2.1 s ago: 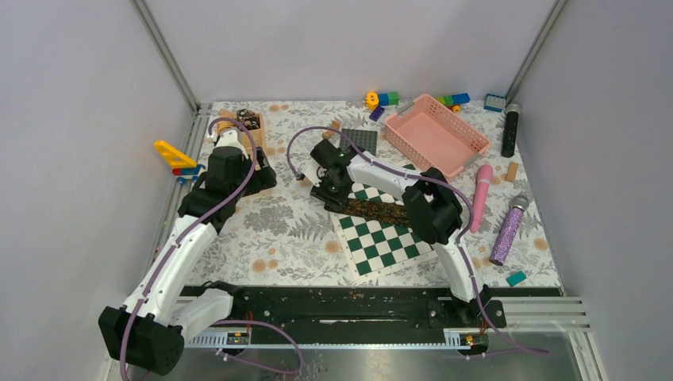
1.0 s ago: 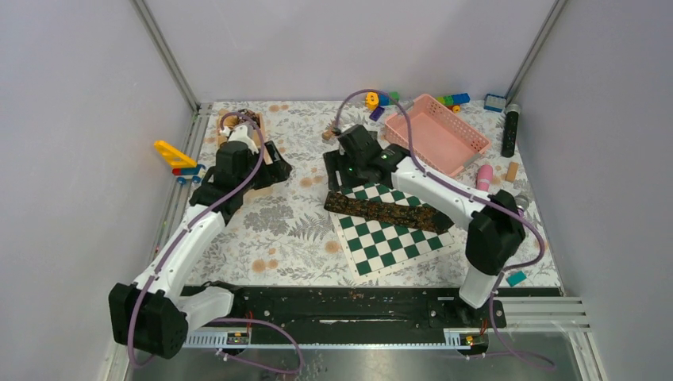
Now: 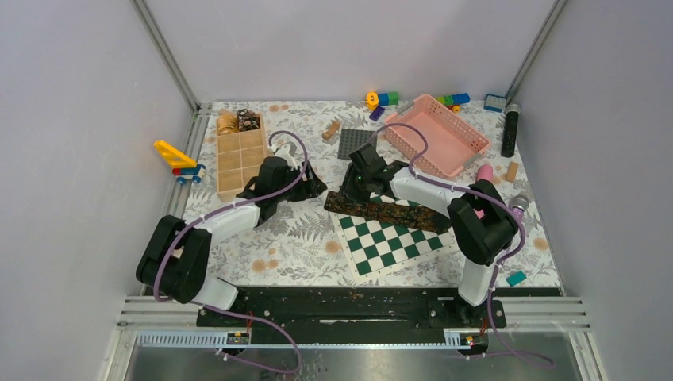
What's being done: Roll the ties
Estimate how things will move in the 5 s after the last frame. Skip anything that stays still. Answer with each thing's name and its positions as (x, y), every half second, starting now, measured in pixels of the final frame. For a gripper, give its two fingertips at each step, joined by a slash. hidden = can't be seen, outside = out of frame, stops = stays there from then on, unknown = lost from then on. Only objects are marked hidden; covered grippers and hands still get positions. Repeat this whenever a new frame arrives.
dark brown patterned tie: (388, 212) (388, 212) (388, 212) (388, 212) (388, 212) (388, 212) (386, 211) (383, 209) (377, 208) (372, 207) (371, 206)
robot's left gripper: (309, 189)/(326, 186) (314, 193)/(330, 191) (324, 197)/(338, 195) (327, 200)/(338, 198) (330, 201)/(341, 200) (332, 203)/(342, 202) (335, 202)/(343, 201) (326, 193)/(335, 192) (318, 192)/(327, 193) stops
robot's right gripper: (338, 197)/(346, 201) (341, 202)/(349, 205) (344, 202)/(351, 205) (344, 203)/(351, 206) (345, 204)/(350, 206) (346, 204)/(351, 206) (348, 202)/(360, 208) (373, 191)/(390, 197) (386, 197)/(403, 202) (392, 195)/(410, 200) (399, 194)/(417, 199)

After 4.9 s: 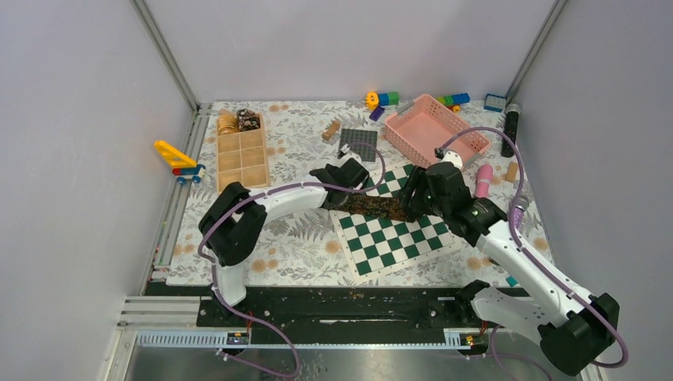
robot's left gripper: (319, 192)/(328, 196) (325, 193)/(332, 198) (326, 194)/(336, 201) (332, 194)/(344, 203) (338, 198)/(352, 207) (341, 193)/(358, 202) (289, 166)/(312, 163) (303, 188)/(318, 183) (309, 185)/(321, 181) (312, 189)/(324, 185) (315, 193)/(327, 189)
robot's right gripper: (398, 194)/(416, 199) (404, 194)/(422, 199) (404, 193)/(423, 199) (407, 192)/(427, 197) (415, 186)/(436, 192) (435, 150)/(457, 156) (403, 134)/(422, 140) (345, 191)/(355, 193) (338, 197)/(346, 200) stops

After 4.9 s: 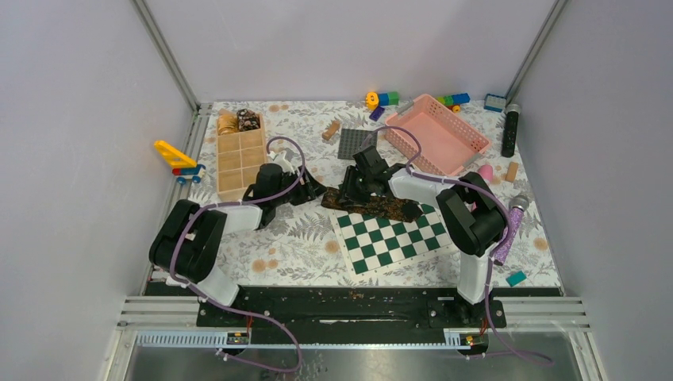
dark brown patterned tie: (371, 205) (371, 205) (371, 205) (371, 205) (371, 204) (371, 204) (371, 204) (370, 203) (364, 201) (357, 199) (352, 199)
robot's left gripper: (315, 193)/(327, 189) (316, 192)/(328, 189) (317, 194)/(328, 191) (320, 195)/(331, 192) (323, 200)/(335, 196) (326, 200)/(338, 196) (329, 198)/(336, 195) (326, 198)/(334, 195) (320, 193)/(330, 192) (316, 187)/(327, 188) (311, 188)/(320, 191)
robot's right gripper: (337, 201)/(345, 203) (338, 194)/(345, 197) (342, 197)/(348, 199) (342, 195)/(348, 197) (343, 194)/(349, 196) (342, 195)/(348, 197) (342, 194)/(348, 196) (348, 187)/(359, 190) (378, 180)/(391, 184) (396, 180)/(410, 184) (405, 179)/(421, 183)

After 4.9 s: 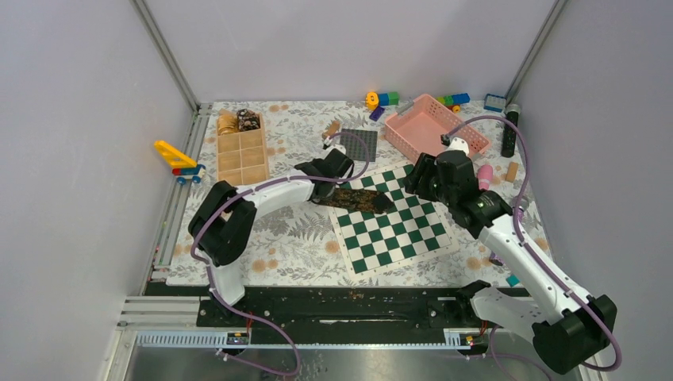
robot's left gripper: (312, 188)/(321, 191) (309, 188)/(317, 191) (312, 188)/(319, 192) (313, 190)/(323, 196) (317, 191)/(329, 199) (322, 194)/(336, 202) (325, 181)/(346, 189) (288, 180)/(307, 176) (301, 178)/(313, 174) (302, 182)/(313, 177) (302, 187)/(314, 183)
robot's right gripper: (404, 180)/(420, 184) (409, 180)/(425, 184) (409, 181)/(426, 185) (410, 182)/(427, 186) (410, 183)/(427, 187) (418, 178)/(435, 183) (423, 154)/(439, 162) (379, 164)/(389, 169) (334, 187)/(340, 189) (325, 188)/(332, 190) (326, 191)/(333, 194)

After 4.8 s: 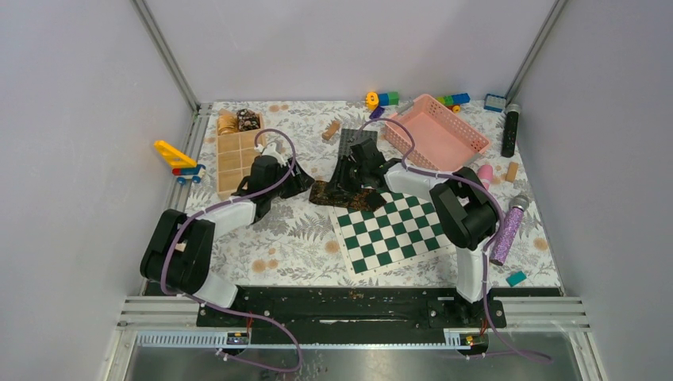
robot's left gripper: (301, 185)/(313, 180) (305, 189)/(316, 185) (307, 194)/(321, 189) (315, 191)/(324, 188) (316, 192)/(324, 189) (315, 194)/(323, 191) (313, 195)/(327, 191) (312, 192)/(327, 188) (308, 199)/(323, 194) stops
robot's right gripper: (326, 191)/(333, 193) (327, 193)/(333, 195) (327, 193)/(333, 195) (327, 193)/(333, 195) (329, 187)/(339, 191) (348, 181)/(360, 184) (343, 196)/(352, 199) (334, 195)/(340, 198) (331, 197)/(335, 199) stops

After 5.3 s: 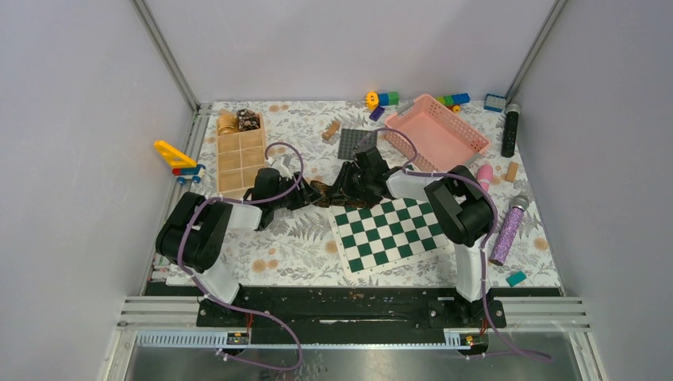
robot's left gripper: (313, 198)/(321, 195) (310, 194)/(320, 191) (310, 186)/(321, 185) (306, 181)/(317, 182) (309, 179)/(319, 181) (314, 179)/(323, 182) (317, 182)/(332, 187) (325, 184)/(340, 190) (330, 186)/(347, 192) (330, 169)/(351, 172) (291, 174)/(311, 168)
robot's right gripper: (327, 195)/(333, 197) (346, 174)/(354, 177) (368, 185)/(377, 189) (378, 184)/(387, 188) (393, 182)/(403, 186) (417, 183)/(431, 187) (417, 185)/(432, 190) (418, 186)/(433, 191) (422, 185)/(437, 190) (429, 178)/(444, 184) (388, 180)/(400, 186)

